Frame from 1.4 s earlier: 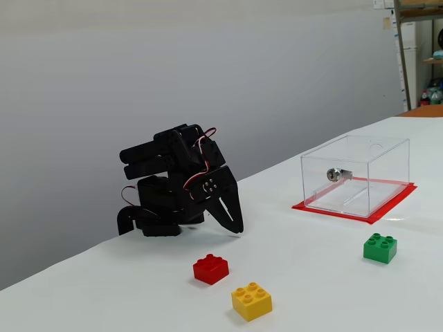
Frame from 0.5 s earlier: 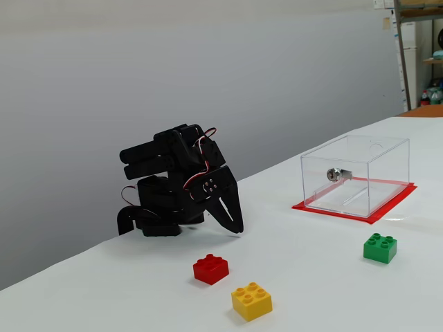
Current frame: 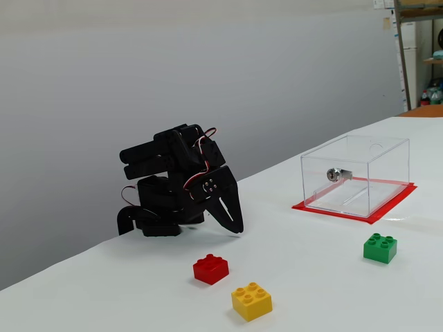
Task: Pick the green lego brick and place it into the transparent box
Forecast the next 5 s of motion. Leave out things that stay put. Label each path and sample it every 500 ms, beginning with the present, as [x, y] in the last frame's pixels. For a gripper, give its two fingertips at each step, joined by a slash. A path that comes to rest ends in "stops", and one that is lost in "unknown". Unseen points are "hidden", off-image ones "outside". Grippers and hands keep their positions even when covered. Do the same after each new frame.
gripper: [237, 240]/[237, 240] [237, 240]/[237, 240] [237, 240]/[237, 240] [237, 240]/[237, 240] [237, 240]/[237, 240] [237, 240]/[237, 240] [237, 240]/[237, 240] [247, 214]/[247, 214] [275, 190]/[275, 190] [310, 183]/[310, 183] [337, 194]/[337, 194]

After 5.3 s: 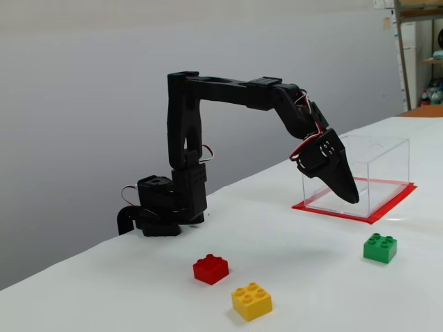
green lego brick: [380, 248] [380, 248] [380, 248] [380, 248] [381, 248] [385, 248] [389, 248] [391, 223] [391, 182] [357, 140] [345, 109]
gripper: [351, 209]/[351, 209] [362, 222]/[350, 236] [375, 217]/[359, 242] [384, 233]/[369, 259] [378, 247]/[363, 273] [379, 248]/[367, 270] [380, 251]/[375, 261] [382, 248]/[375, 258] [388, 200]/[381, 209] [352, 156]/[345, 163] [340, 122]/[339, 127]

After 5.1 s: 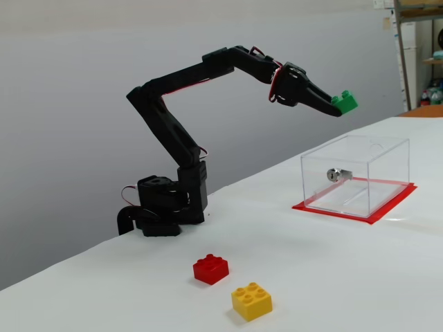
green lego brick: [344, 103] [339, 104] [349, 115] [358, 126] [352, 158] [345, 189] stops
gripper: [339, 120]/[339, 125] [326, 120]/[332, 124] [341, 136]/[348, 140] [340, 142]/[347, 146] [340, 142]/[352, 149] [333, 129]/[333, 129] [300, 123]/[300, 123] [272, 136]/[272, 136] [260, 172]/[260, 172] [258, 197]/[258, 197] [256, 225]/[256, 225]

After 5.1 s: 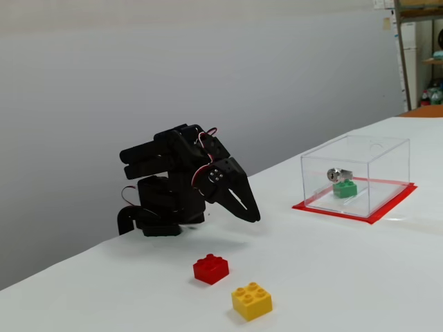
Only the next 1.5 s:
gripper: [255, 229]/[255, 229] [254, 234]/[254, 234] [239, 239]/[239, 239] [238, 240]/[238, 240]

